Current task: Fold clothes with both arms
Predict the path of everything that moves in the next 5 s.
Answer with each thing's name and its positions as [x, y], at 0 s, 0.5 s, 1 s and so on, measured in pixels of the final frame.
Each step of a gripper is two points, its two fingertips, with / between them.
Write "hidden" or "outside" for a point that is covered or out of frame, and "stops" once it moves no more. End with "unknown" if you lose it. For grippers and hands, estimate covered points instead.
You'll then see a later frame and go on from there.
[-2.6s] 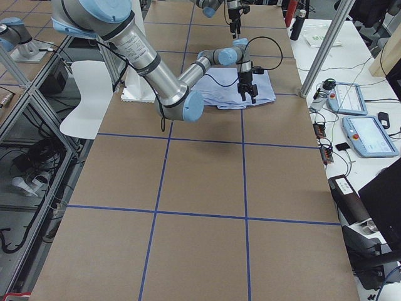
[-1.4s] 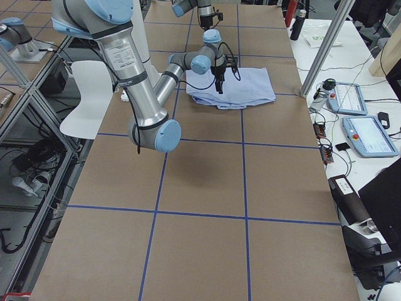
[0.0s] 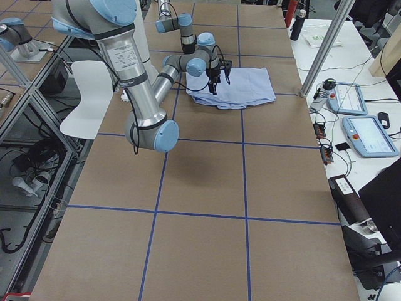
robot's right gripper: [218, 83]/[215, 95] [218, 83]/[215, 95] [217, 82]/[212, 93] [213, 80]/[205, 89] [206, 84]/[196, 91] [203, 90]/[192, 96] [200, 93]/[189, 99] [200, 94]/[189, 100] [200, 94]/[191, 99] [197, 97]/[196, 97] [199, 93]/[199, 94]

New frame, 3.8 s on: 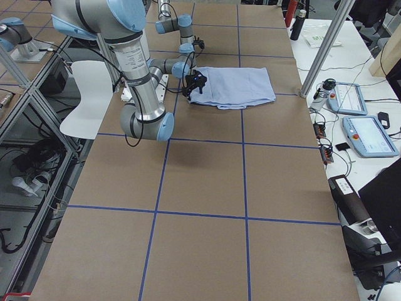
light blue shirt: [232, 87] [232, 87] [233, 86] [233, 86] [215, 87] [204, 87] [207, 87] [211, 89] [216, 91] [220, 92] [222, 93]
robot's left gripper: [191, 73]/[191, 73] [191, 73]/[191, 73] [191, 73]/[191, 73] [189, 69]/[189, 70] [181, 58]/[181, 58] [178, 48]/[178, 48] [196, 53]/[196, 53] [211, 55]/[211, 55] [218, 61]/[218, 61] [225, 65]/[225, 65] [229, 63]/[231, 67]
robot's right gripper: [200, 94]/[190, 100] [199, 96]/[193, 99] [198, 95]/[197, 95] [200, 88]/[199, 89] [185, 75]/[184, 76] [178, 71]/[177, 72] [190, 72]/[189, 72] [204, 79]/[204, 79] [219, 84]/[218, 85] [230, 88]/[230, 89] [236, 88]/[235, 91]

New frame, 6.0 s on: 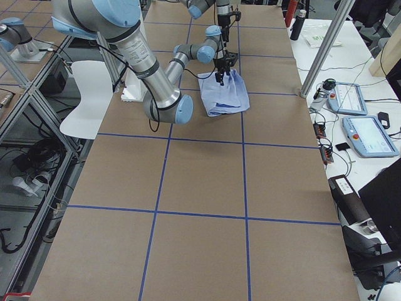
robot's left gripper: [227, 43]/[224, 48] [231, 35]/[228, 39] [233, 33]/[229, 37] [232, 32]/[229, 36] [232, 27]/[229, 32] [235, 9]/[230, 15] outside/[228, 5] outside/[226, 1] outside outside outside
robot's right gripper: [228, 76]/[222, 86] [227, 76]/[225, 84] [233, 77]/[232, 84] [245, 67]/[245, 75] [246, 63]/[245, 72] [242, 89]/[243, 99] [232, 137]/[238, 152] [208, 173]/[213, 194] [199, 183]/[202, 205] stops

